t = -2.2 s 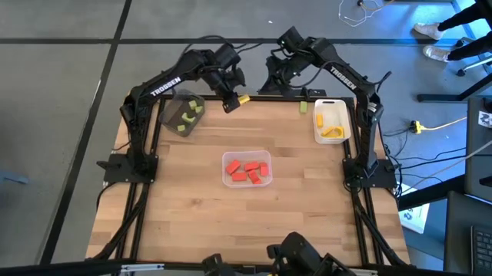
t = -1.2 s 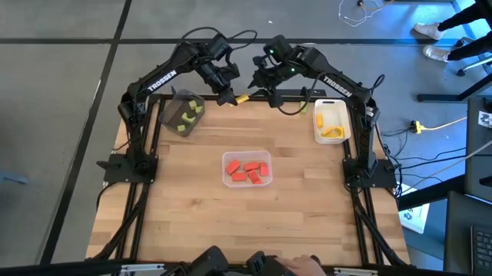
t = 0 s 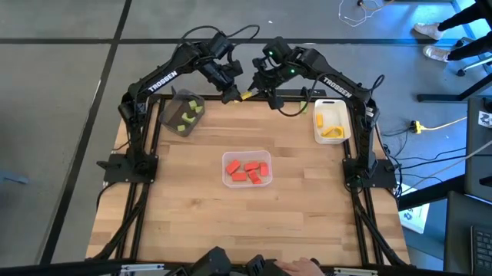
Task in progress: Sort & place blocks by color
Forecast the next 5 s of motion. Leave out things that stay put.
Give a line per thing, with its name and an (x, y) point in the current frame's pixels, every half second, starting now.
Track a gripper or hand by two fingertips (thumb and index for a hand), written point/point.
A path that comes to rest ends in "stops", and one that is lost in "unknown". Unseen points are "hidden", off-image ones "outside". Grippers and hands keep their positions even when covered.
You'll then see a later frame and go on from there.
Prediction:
long yellow block: (243, 97) (248, 97) (254, 94) hidden hidden hidden (331, 117) (330, 119) stops
hand on the right: (288, 273)/(274, 262) (288, 274)/(277, 265) (289, 274)/(278, 271) (316, 274)/(308, 264) outside outside outside outside outside outside outside
robot's left gripper: (241, 97)/(242, 99) (245, 97)/(246, 100) (243, 95)/(244, 98) (230, 87)/(232, 90) (229, 85)/(231, 89) (232, 83)/(234, 86) stops
robot's right gripper: (251, 99)/(249, 92) (251, 99)/(249, 93) (250, 98)/(249, 95) (272, 87)/(271, 84) (303, 84)/(303, 82) (325, 109)/(326, 107) (331, 113)/(333, 110) (319, 116)/(325, 112) (293, 95)/(300, 94) (293, 103)/(300, 102) (299, 101)/(306, 100)

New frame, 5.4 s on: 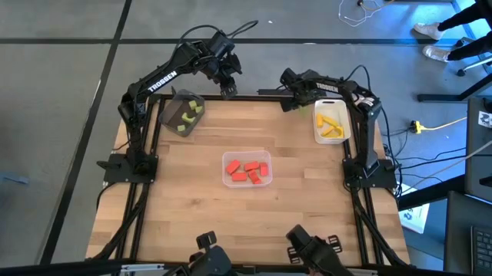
green rectangular block: (302, 106) (293, 110) (284, 114) (283, 113) hidden hidden (282, 113) (282, 113) (282, 113) hidden hidden
robot's right gripper: (298, 107)/(304, 105) (294, 111)/(300, 109) (280, 111)/(285, 108) (282, 117)/(288, 115) (279, 119)/(284, 116) (280, 117)/(282, 116) (278, 116)/(284, 114) (278, 117)/(284, 114) (280, 116)/(286, 113) (279, 120)/(285, 117) (277, 119)/(280, 116)

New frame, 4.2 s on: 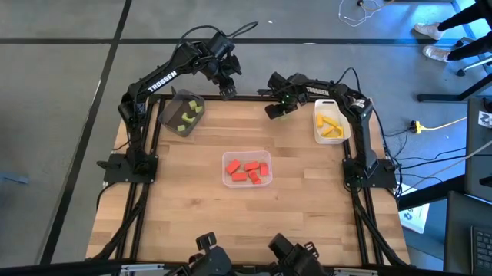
green rectangular block: (282, 113) hidden hidden (264, 94) (263, 95) (263, 95) (263, 96) (263, 96) hidden hidden hidden
hand on the left: outside outside (195, 274)/(208, 259) (210, 274)/(221, 262) (226, 274)/(237, 268) (233, 274)/(244, 267) (235, 274)/(246, 264) (233, 274)/(243, 266) (224, 274)/(233, 267) (212, 274)/(221, 267) outside
robot's left gripper: (233, 83)/(235, 87) (233, 83)/(235, 87) (235, 84)/(234, 88) (247, 89)/(245, 93) (257, 90)/(254, 94) (262, 94)/(260, 98) (263, 93)/(261, 96) (262, 93)/(261, 95) (258, 95)/(257, 97) (244, 97)/(243, 99) (222, 81)/(222, 83)
robot's right gripper: (279, 116)/(286, 114) (280, 119)/(285, 117) (276, 112)/(279, 110) (268, 99)/(269, 96) (267, 102)/(268, 100) (266, 103)/(267, 101) (266, 104)/(267, 102) (266, 104)/(267, 102) (266, 104)/(268, 101) (268, 103)/(269, 99) (274, 95)/(275, 91)

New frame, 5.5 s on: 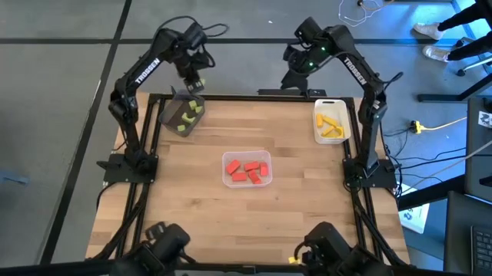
green rectangular block: (201, 82) (187, 99) (182, 111) (181, 117) (179, 120) (177, 124) stops
robot's left gripper: (196, 82)/(197, 83) (185, 95)/(186, 97) (182, 110)/(183, 112) (181, 108)/(183, 110) (211, 104)/(213, 107) (211, 108)/(211, 108) (203, 103)/(203, 103) (206, 96)/(206, 96) (214, 75)/(214, 75) (208, 90)/(208, 90) (187, 105)/(187, 105)
robot's right gripper: (281, 89)/(282, 84) (283, 89)/(283, 83) (283, 89)/(283, 83) (282, 89)/(283, 83) (288, 85)/(288, 79) (291, 84)/(291, 77) (291, 84)/(291, 77) (295, 82)/(294, 75) (304, 79)/(304, 74) (333, 89)/(333, 88) (355, 111)/(355, 111)

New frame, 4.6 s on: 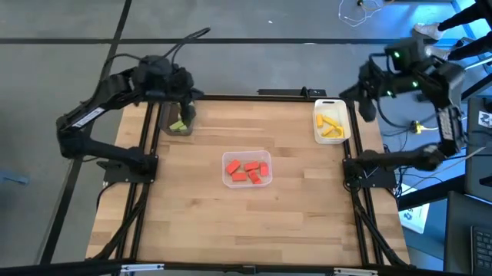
robot's left gripper: (205, 93)/(205, 93) (183, 108)/(183, 108) (162, 113)/(162, 113) (148, 115)/(148, 115) (153, 118)/(153, 118) (171, 120)/(171, 120) (183, 126)/(183, 126) (190, 134)/(190, 134) stops
robot's right gripper: (338, 95)/(338, 95) (360, 112)/(360, 112) (368, 120)/(368, 120) (361, 125)/(361, 125) (353, 122)/(353, 122) (333, 119)/(333, 119) (324, 122)/(324, 122) (319, 126)/(319, 126) (316, 129)/(316, 129) (314, 136)/(314, 136) (314, 137)/(314, 137)

